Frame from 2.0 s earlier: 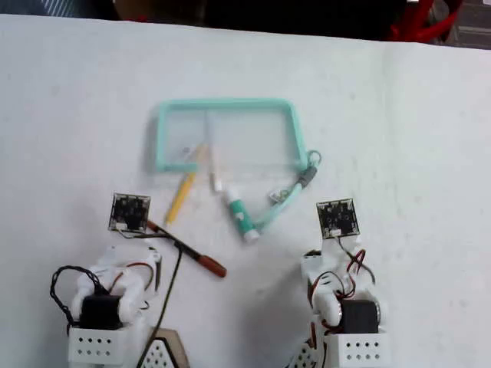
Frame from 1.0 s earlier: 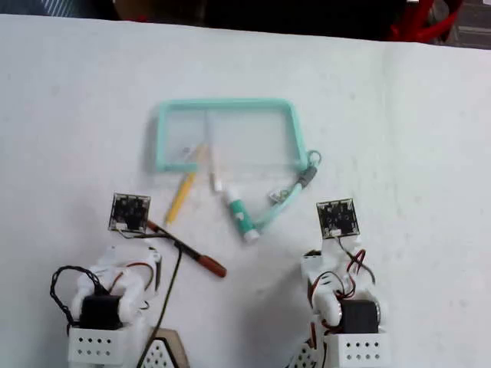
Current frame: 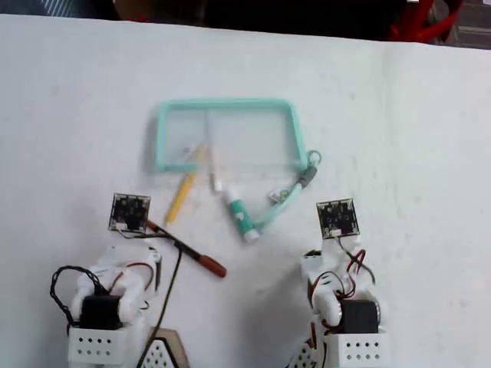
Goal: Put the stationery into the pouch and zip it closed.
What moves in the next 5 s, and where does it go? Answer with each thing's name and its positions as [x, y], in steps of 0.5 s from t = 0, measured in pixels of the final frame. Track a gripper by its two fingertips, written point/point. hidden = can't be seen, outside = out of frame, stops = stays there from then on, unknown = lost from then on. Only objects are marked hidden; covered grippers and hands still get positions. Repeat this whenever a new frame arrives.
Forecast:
left gripper: [134, 255]/[137, 255] [134, 255]/[137, 255] [134, 255]/[137, 255] [134, 255]/[137, 255] [134, 255]/[137, 255] [134, 255]/[137, 255] [135, 255]/[138, 255] [141, 255]/[144, 255] [133, 213]/[136, 213] [124, 172]/[127, 172] [153, 169]/[156, 169]
right gripper: [319, 257]/[323, 256] [319, 257]/[323, 256] [319, 257]/[323, 256] [319, 257]/[323, 256] [319, 257]/[323, 256] [319, 257]/[323, 256] [316, 257]/[320, 256] [299, 257]/[303, 255] [300, 244]/[303, 243] [300, 231]/[304, 230] [315, 215]/[319, 215]

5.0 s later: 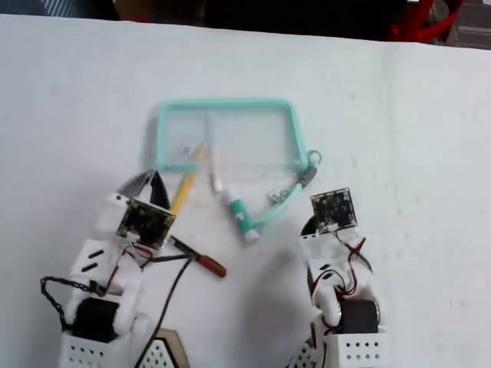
left gripper: [153, 169]/[156, 169] [147, 169]/[150, 169] [132, 171]/[145, 172] [129, 173]/[143, 174] [126, 178]/[139, 178] [120, 186]/[133, 186] [116, 190]/[129, 188] stops
right gripper: [315, 215]/[319, 215] [331, 216]/[335, 215] [324, 210]/[328, 209] [325, 212]/[330, 209] [326, 212]/[331, 210] [326, 212]/[331, 210] [325, 209]/[333, 204] [318, 198]/[334, 190] [309, 182]/[328, 176] [303, 167]/[326, 164] [311, 158]/[334, 158]

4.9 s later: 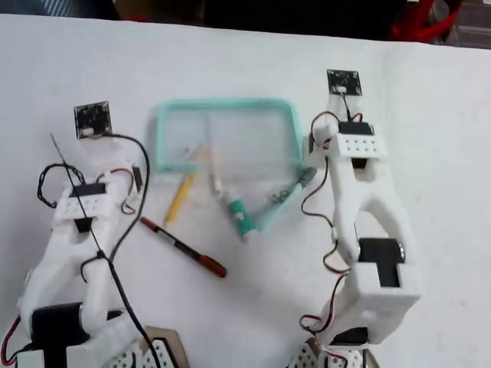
clear pouch with teal zipper: [230, 143] [230, 143] [230, 143] [227, 143] [224, 143] [225, 143] [242, 138] [256, 154] [259, 159] stops
left gripper: [115, 188]/[129, 186] [115, 188]/[129, 186] [115, 188]/[129, 186] [115, 188]/[129, 186] [115, 188]/[129, 186] [115, 188]/[129, 186] [115, 188]/[142, 183] [118, 188]/[148, 184] stops
right gripper: [311, 159]/[335, 159] [309, 157]/[330, 157] [309, 162]/[327, 162] [306, 167]/[317, 167] [304, 170]/[308, 170] [305, 162]/[310, 162] [323, 124]/[328, 123] [349, 64]/[355, 64] [374, 111]/[391, 114] [362, 155]/[381, 157] [340, 191]/[360, 190]

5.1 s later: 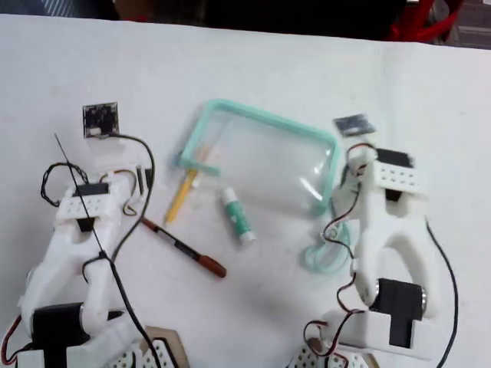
clear pouch with teal zipper: [259, 159] [259, 159] [259, 159] [267, 155] [288, 145] [301, 142] [301, 148] [296, 159] [289, 170] [283, 182] [282, 184]
pale pink and lilac pen: [213, 152] [213, 152] [213, 152] [218, 155] [230, 165] [237, 170] stops
left gripper: [120, 189]/[150, 185] [120, 189]/[150, 185] [120, 189]/[150, 185] [120, 189]/[150, 185] [120, 189]/[150, 185] [124, 189]/[155, 187] [134, 191]/[167, 193] [163, 189]/[198, 201] [195, 186]/[235, 208] [228, 184]/[272, 215] [242, 177]/[284, 207]
right gripper: [335, 198]/[355, 196] [334, 200]/[348, 198] [332, 202]/[341, 200] [336, 182]/[342, 180] [348, 127]/[354, 125] [358, 90]/[364, 88] [365, 78]/[371, 76] [351, 96]/[357, 93] [331, 120]/[338, 118] [312, 145]/[318, 142] [307, 156]/[313, 153]

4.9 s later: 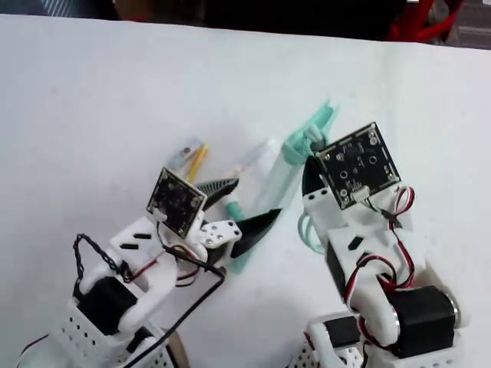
clear pouch with teal zipper: [282, 183] [280, 185] [283, 185] [280, 185] [282, 182] [285, 180] [287, 179] [287, 179] [287, 179] [286, 179] [234, 137]
left gripper: [239, 179]/[282, 209] [254, 172]/[292, 199] [255, 177]/[286, 195] [256, 179]/[284, 195] [256, 179]/[283, 195] [256, 179]/[283, 195] [257, 180]/[284, 196] [257, 180]/[284, 196] [257, 180]/[284, 196] [256, 181]/[283, 197] [191, 161]/[225, 167]
right gripper: [310, 155]/[316, 153] [297, 159]/[303, 156] [303, 158]/[309, 155] [314, 143]/[320, 140] [339, 117]/[344, 116] [362, 103]/[368, 102] [374, 99]/[379, 97] [376, 99]/[381, 98] [378, 105]/[384, 103] [394, 100]/[451, 115] [385, 122]/[449, 134]

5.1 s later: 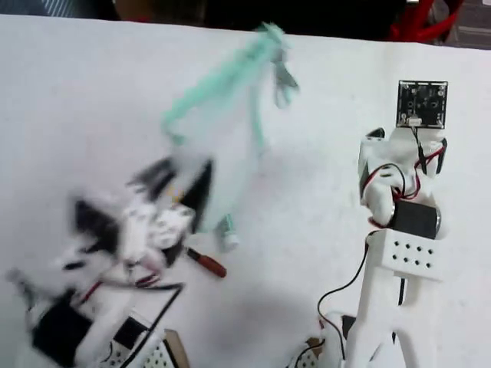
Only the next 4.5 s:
clear pouch with teal zipper: [221, 127] [190, 114] [162, 110] [136, 110] [110, 110] [114, 120] [116, 123] [111, 124] stops
left gripper: [174, 156]/[211, 159] [143, 152]/[184, 150] [122, 149]/[160, 145] [107, 147]/[138, 142] [92, 146]/[115, 139] [95, 159]/[120, 149] [97, 161]/[127, 152] [91, 163]/[123, 153] stops
right gripper: [381, 128]/[444, 139] [382, 127]/[446, 139] [375, 131]/[437, 141] [362, 138]/[422, 143] [349, 144]/[407, 146] [292, 133]/[350, 126] [281, 143]/[338, 132] [270, 143]/[308, 143] [262, 154]/[292, 152] [248, 155]/[271, 155]

